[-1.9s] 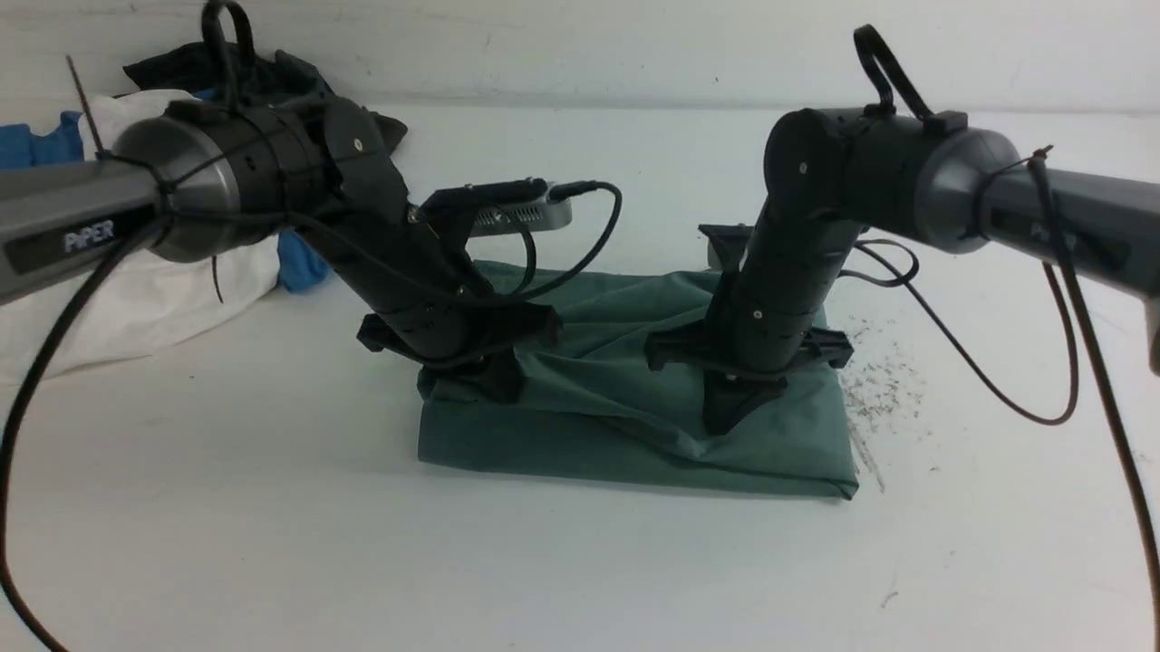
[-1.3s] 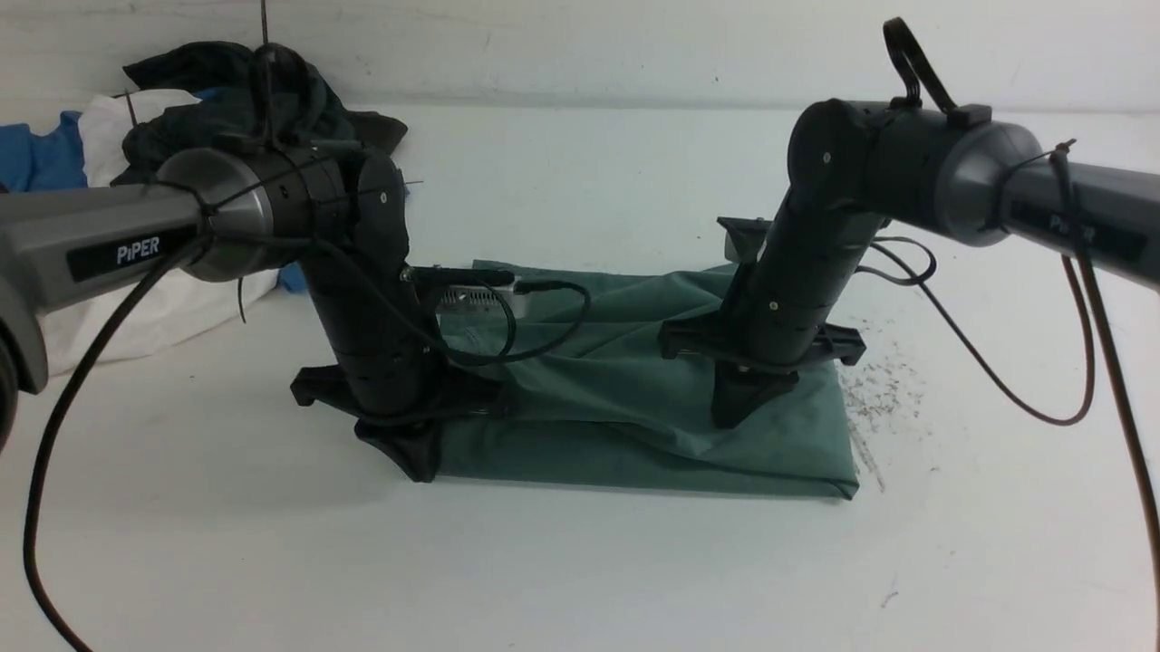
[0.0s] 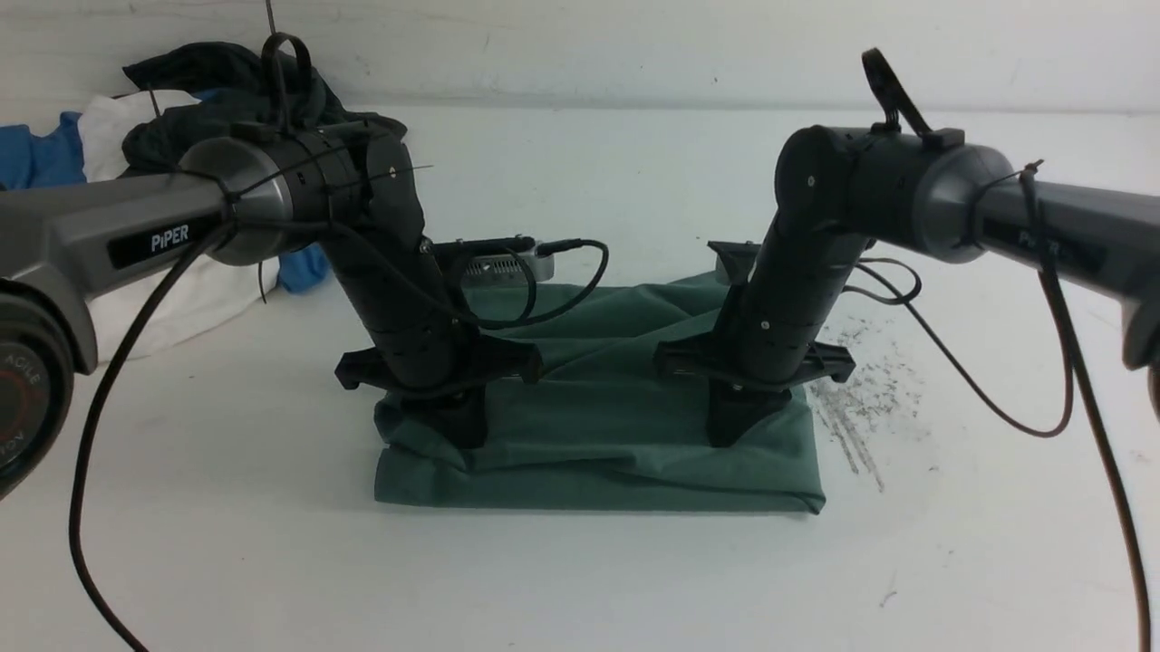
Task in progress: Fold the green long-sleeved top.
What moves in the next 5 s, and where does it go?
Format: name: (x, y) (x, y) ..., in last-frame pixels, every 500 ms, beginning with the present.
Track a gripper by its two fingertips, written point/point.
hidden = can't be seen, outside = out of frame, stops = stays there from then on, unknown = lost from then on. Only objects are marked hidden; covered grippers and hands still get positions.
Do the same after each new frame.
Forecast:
green long-sleeved top: (602, 398) (601, 400) (600, 402) (599, 401) (596, 398) (583, 388) (580, 386) (575, 383) (556, 377) (529, 372) (515, 369)
robot's left gripper: (471, 447)/(471, 447) (433, 306)/(433, 306) (403, 356)/(430, 357) (411, 378)/(441, 379) (437, 287)/(439, 287) (435, 237)/(438, 237) (435, 235)/(437, 235) (435, 235)/(438, 235) (404, 251)/(407, 251) (342, 294)/(345, 295) (325, 317)/(328, 318)
robot's right gripper: (718, 437)/(718, 437) (743, 375)/(743, 375) (737, 371)/(738, 371) (737, 371)/(737, 371) (722, 338)/(722, 338) (622, 232)/(644, 230) (569, 286)/(606, 270) (563, 306)/(592, 276) (554, 253)/(555, 252) (529, 248)/(535, 243) (584, 261)/(617, 255)

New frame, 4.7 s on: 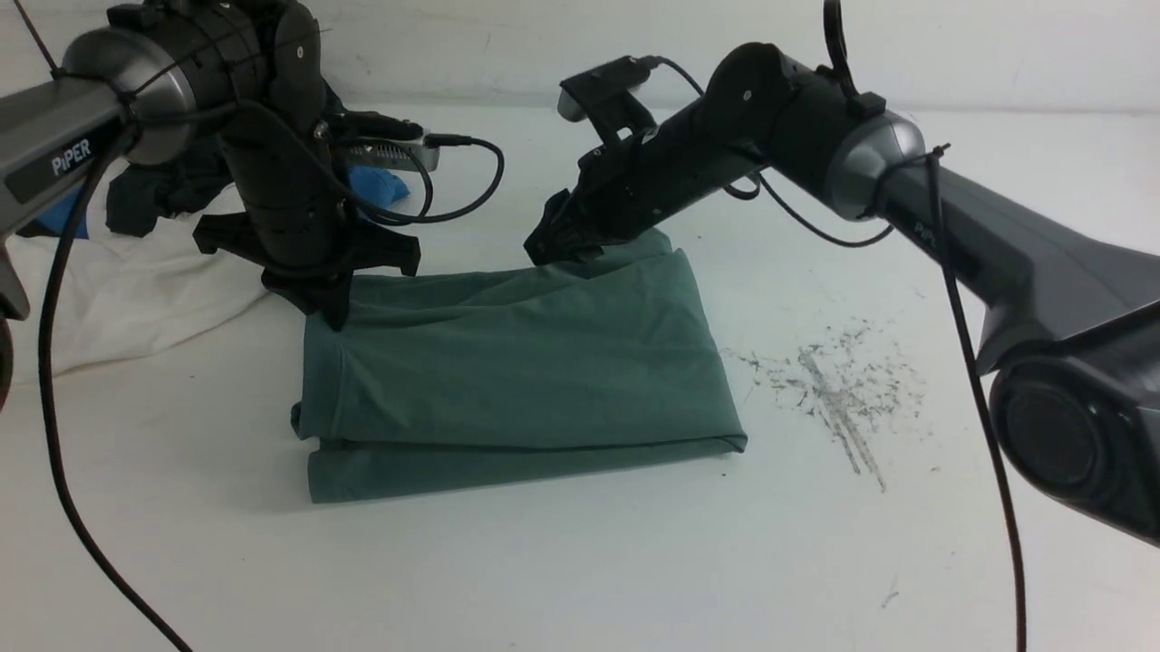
green long-sleeved top: (518, 369) (513, 369) (504, 375) (504, 373) (504, 375) (511, 378) (547, 382) (592, 389) (652, 404) stops
robot's left gripper: (330, 316)/(333, 317) (319, 322)/(322, 322) (303, 357)/(312, 358) (279, 263)/(308, 266) (340, 460)/(340, 460) (341, 457)/(341, 457) (221, 264)/(221, 264) (4, 262)/(4, 262) outside outside outside
robot's right gripper: (525, 242)/(549, 230) (634, 324)/(639, 323) (632, 376)/(632, 376) (645, 340)/(645, 340) (671, 394)/(671, 394) (672, 401)/(672, 401) (677, 413)/(677, 412) (794, 449)/(794, 448) (968, 193)/(969, 193) outside outside

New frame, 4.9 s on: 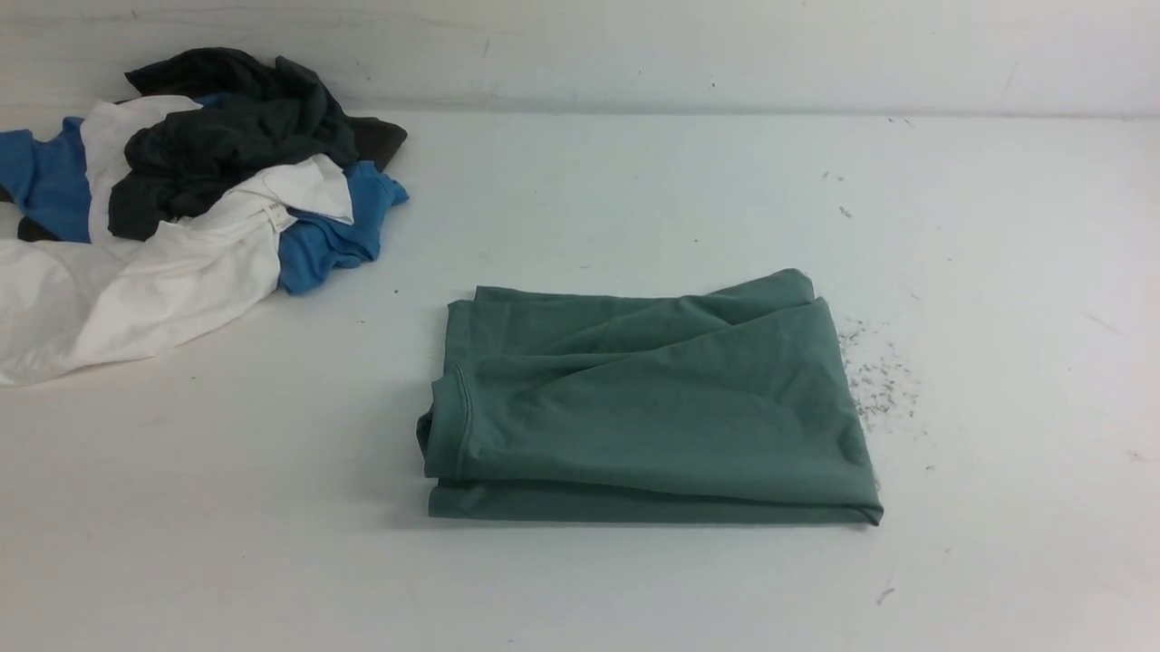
robot's left gripper: outside outside outside outside (27, 647)/(27, 647) stops

